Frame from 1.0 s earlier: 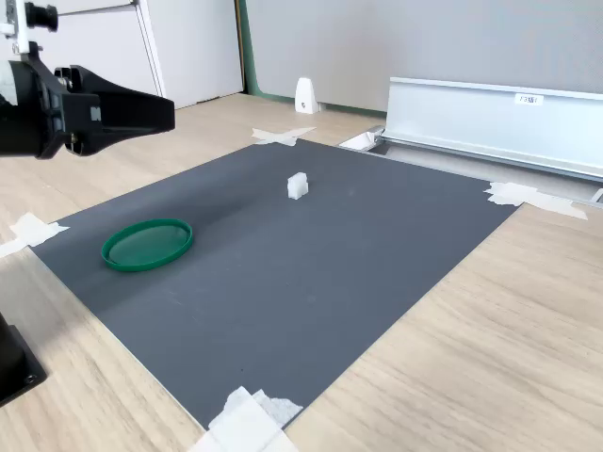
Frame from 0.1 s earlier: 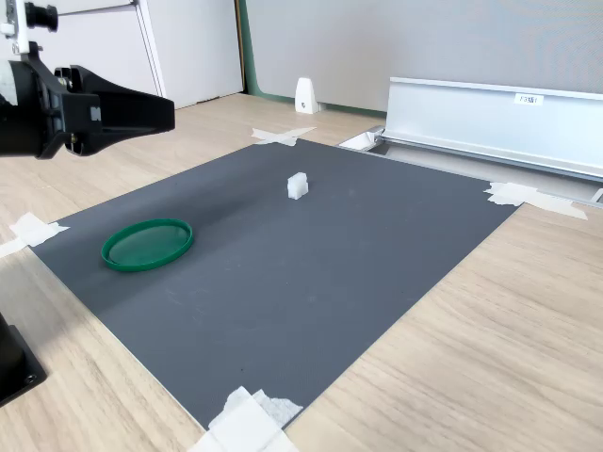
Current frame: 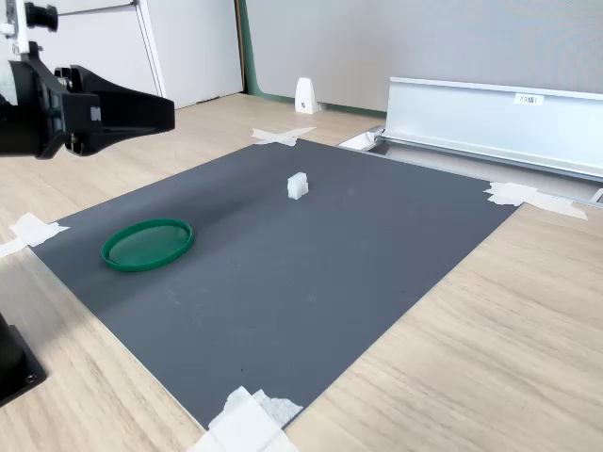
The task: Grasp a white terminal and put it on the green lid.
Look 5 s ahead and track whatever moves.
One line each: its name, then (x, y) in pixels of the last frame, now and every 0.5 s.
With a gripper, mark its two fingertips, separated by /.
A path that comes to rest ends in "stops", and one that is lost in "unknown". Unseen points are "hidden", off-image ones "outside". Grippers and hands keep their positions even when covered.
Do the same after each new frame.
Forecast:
white terminal block: (298, 186) (298, 186) (298, 186) (298, 186) (298, 186) (298, 186) (298, 186) (298, 186) (292, 182) (279, 174) (196, 202)
gripper: (165, 115)/(165, 115) (165, 115)/(165, 115) (166, 112)/(166, 112) (201, 115)/(201, 115) (250, 136)/(252, 136) (270, 125)/(315, 132) (261, 160)/(312, 168) (269, 181)/(317, 192) (277, 184)/(308, 191) (282, 184)/(290, 185) (196, 197)/(204, 199)

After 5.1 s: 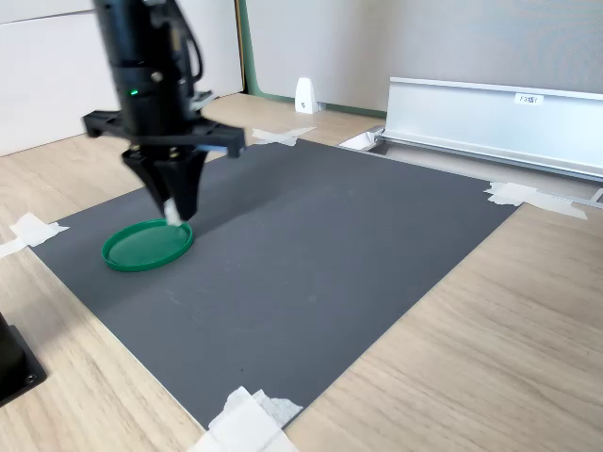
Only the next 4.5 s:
white terminal block: (176, 209) (138, 212) (127, 218) (150, 215) (154, 234) stops
gripper: (176, 210)/(184, 211) (136, 213)/(145, 214) (127, 219)/(137, 220) (146, 218)/(156, 218) (133, 223)/(168, 223) (125, 189)/(176, 191) (172, 92)/(173, 92) (167, 31)/(167, 31) (137, 74)/(137, 74) (142, 103)/(142, 103)

